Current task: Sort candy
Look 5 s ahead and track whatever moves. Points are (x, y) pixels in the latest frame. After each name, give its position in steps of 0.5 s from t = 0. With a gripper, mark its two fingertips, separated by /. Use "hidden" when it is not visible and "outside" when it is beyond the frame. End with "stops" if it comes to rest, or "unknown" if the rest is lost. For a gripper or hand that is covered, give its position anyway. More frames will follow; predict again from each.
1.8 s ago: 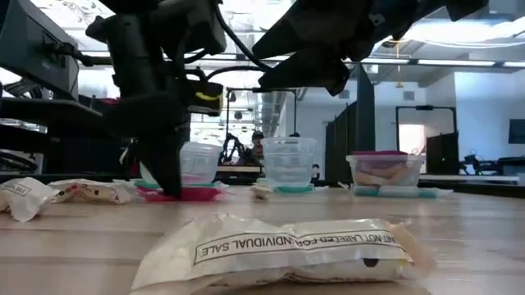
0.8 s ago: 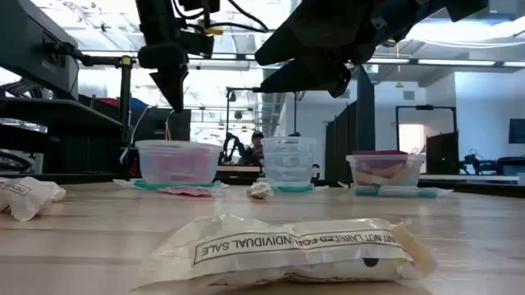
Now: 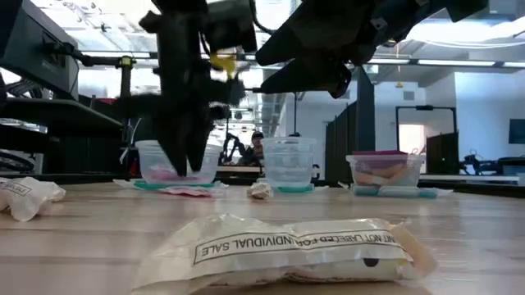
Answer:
pink candy packet: (187, 191) (195, 192) (209, 116) (196, 143) (183, 170) stops
white candy packet: (260, 191) (260, 191) (260, 191) (260, 191) (260, 191) (261, 191) (262, 190) (276, 149) (291, 114) (287, 179) (287, 179)
left gripper: (182, 176)/(196, 171) (191, 195)/(199, 193) (211, 114)/(216, 112) (194, 99)/(198, 98) (176, 84)/(180, 84) (173, 77)/(177, 75) (169, 69)/(173, 66) (167, 68)/(171, 65) (165, 69)/(169, 66) stops
right gripper: (256, 60)/(261, 88) (256, 60)/(261, 88) (256, 59)/(261, 88) (255, 58)/(261, 90) (254, 57)/(262, 91) (252, 121)/(267, 136) (251, 184)/(271, 181) (269, 155)/(285, 148) (289, 109)/(299, 104) (281, 107)/(299, 114) (295, 136)/(339, 119)

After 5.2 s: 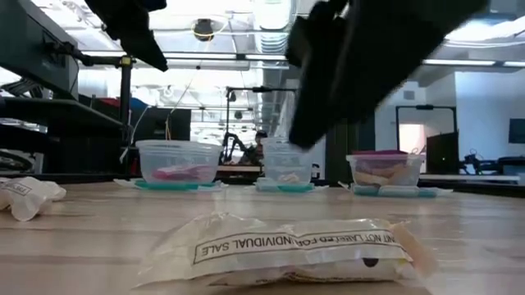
white candy packet: (284, 253) (284, 253) (287, 194) (291, 136) (289, 146) (289, 170) stops
white candy packet: (22, 198) (22, 198) (22, 198) (22, 198) (22, 198) (22, 198) (22, 198) (22, 198) (83, 176) (182, 141) (265, 129)
left gripper: (163, 71)/(167, 68) (162, 70)/(167, 67) (158, 74)/(162, 71) (154, 78)/(158, 75) (151, 76)/(155, 74) (148, 71)/(153, 69) (145, 67)/(150, 64) (144, 62)/(149, 59) (144, 55)/(148, 52) (142, 47)/(146, 44) (140, 49)/(144, 45)
right gripper: (300, 147)/(355, 121) (320, 242)/(379, 265) (309, 189)/(345, 203) (299, 137)/(312, 141) (284, 112)/(293, 116) (164, 70)/(193, 96) (56, 90)/(104, 119) (1, 166)/(62, 181) (67, 164)/(118, 169) (179, 138)/(193, 138) (264, 128)/(270, 126)

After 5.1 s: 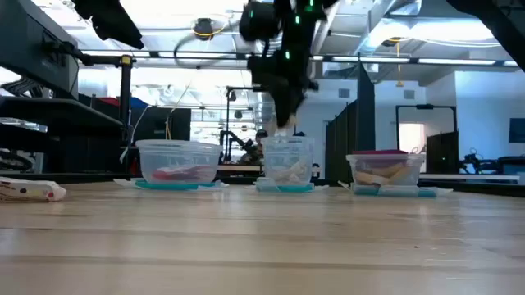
white candy packet: (281, 128) (289, 164) (290, 170) stops
white spotted candy packet: (28, 189) (28, 189) (28, 189) (28, 189) (40, 167) (130, 84) (273, 101) (283, 123) (293, 145) (301, 162) (301, 162)
left gripper: (139, 49)/(144, 46) (136, 51)/(140, 48) (138, 50)/(142, 47) (140, 48)/(144, 44) (140, 49)/(144, 46) (140, 49)/(144, 46) (139, 51)/(143, 48) (141, 58)/(145, 55) (142, 64)/(147, 61) (133, 77)/(138, 74) (82, 112)/(85, 110)
right gripper: (280, 127)/(285, 125) (283, 146)/(295, 144) (95, 72)/(119, 98) (0, 152)/(37, 168) (41, 168)/(49, 176) (153, 81)/(159, 87) (278, 88)/(283, 89) (269, 67)/(273, 70) (259, 46)/(264, 50) (252, 30)/(256, 35) (251, 31)/(256, 37)

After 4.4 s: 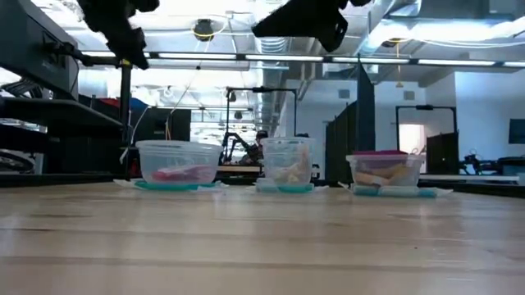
pink candy packet: (176, 174) (176, 174) (176, 174) (176, 174) (176, 174) (176, 174) (176, 174) (176, 174) (176, 174) (174, 174) (153, 173)
pink candy packet: (183, 170) (183, 170) (183, 170) (183, 170) (183, 170) (183, 170) (183, 170) (183, 170) (183, 170) (180, 170) (160, 169)
pink candy packet: hidden hidden hidden hidden hidden (82, 115) (181, 120) (185, 166) (185, 166) (183, 166) (161, 164)
round clear plastic container: (179, 162) (179, 162) (179, 162) (179, 162) (179, 162) (179, 162) (179, 162) (179, 162) (179, 162) (176, 162) (155, 158)
left gripper: (144, 70)/(148, 66) (92, 105)/(95, 103) (41, 140)/(42, 139) (6, 162)/(7, 162) (38, 135)/(43, 132) (88, 112)/(96, 107) (185, 111)/(189, 108) (181, 128)/(186, 125) (172, 137)/(177, 134) (157, 152)/(162, 148) (138, 150)/(145, 147)
right gripper: (252, 29)/(256, 34) (252, 31)/(256, 36) (251, 32)/(255, 38) (251, 31)/(255, 40) (253, 21)/(257, 46) (256, 16)/(258, 52) (261, 27)/(263, 61) (267, 40)/(268, 70) (267, 45)/(268, 73) stops

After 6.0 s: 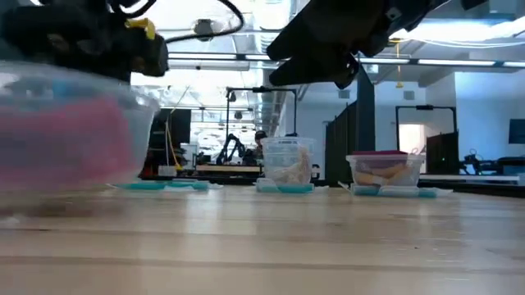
pink candy packet: (45, 168) (66, 201) (82, 203) stops
pink candy packet: (57, 157) (80, 186) (98, 188) stops
pink candy packet: (53, 143) (67, 168) (72, 170) stops
round clear plastic container: (51, 129) (70, 149) (79, 151) stops
round clear lid with teal rim: (164, 185) (164, 185) (164, 185) (164, 185) (166, 185) (163, 158) (149, 91) (149, 47) (169, 38) (189, 28) hidden
left gripper: (45, 111)/(56, 107) (103, 131)/(115, 129) (144, 102)/(162, 100) (126, 149)/(141, 147) (134, 179)/(145, 176) (136, 151)/(144, 147) (130, 69)/(139, 66) (126, 25)/(137, 17) (122, 36)/(141, 20) (118, 47)/(146, 22) (107, 36)/(125, 20)
right gripper: (267, 53)/(269, 79) (270, 60)/(273, 85) (273, 59)/(275, 84) (274, 63)/(276, 88) (275, 67)/(277, 91) (267, 58)/(269, 80) (245, 30)/(246, 48) (232, 12)/(235, 25) (235, 7)/(241, 16) (237, 2)/(246, 6) outside

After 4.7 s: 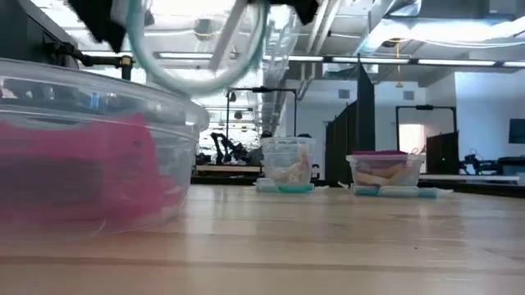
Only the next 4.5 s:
pink candy packet: (82, 203) (82, 203) (82, 203) (82, 203) (82, 203) (86, 203) (90, 202) (103, 199) (107, 182) (111, 168)
pink candy packet: (98, 188) (98, 188) (98, 188) (98, 188) (98, 188) (102, 188) (106, 188) (119, 186) (123, 171) (126, 160)
pink candy packet: (72, 170) (72, 170) (72, 170) (72, 170) (72, 170) (76, 170) (80, 170) (93, 168) (103, 148) (111, 133)
round clear plastic container: (79, 151) (79, 151) (79, 151) (79, 151) (79, 151) (82, 152) (86, 153) (98, 155) (110, 135) (119, 119)
round clear lid with teal rim: (197, 25) hidden hidden (70, 10) (76, 7) (83, 22) (89, 41) (100, 70) (122, 58) (139, 49)
left gripper: (116, 52)/(148, 23) (101, 26)/(110, 17) (98, 15)/(103, 11) outside outside outside outside outside outside outside
right gripper: (238, 0)/(249, 2) outside (139, 0)/(141, 0) (145, 5)/(144, 18) (153, 3)/(152, 21) (164, 14)/(160, 37) (177, 28)/(166, 59) (197, 59)/(189, 105) (199, 60)/(196, 110) (201, 61)/(201, 115)

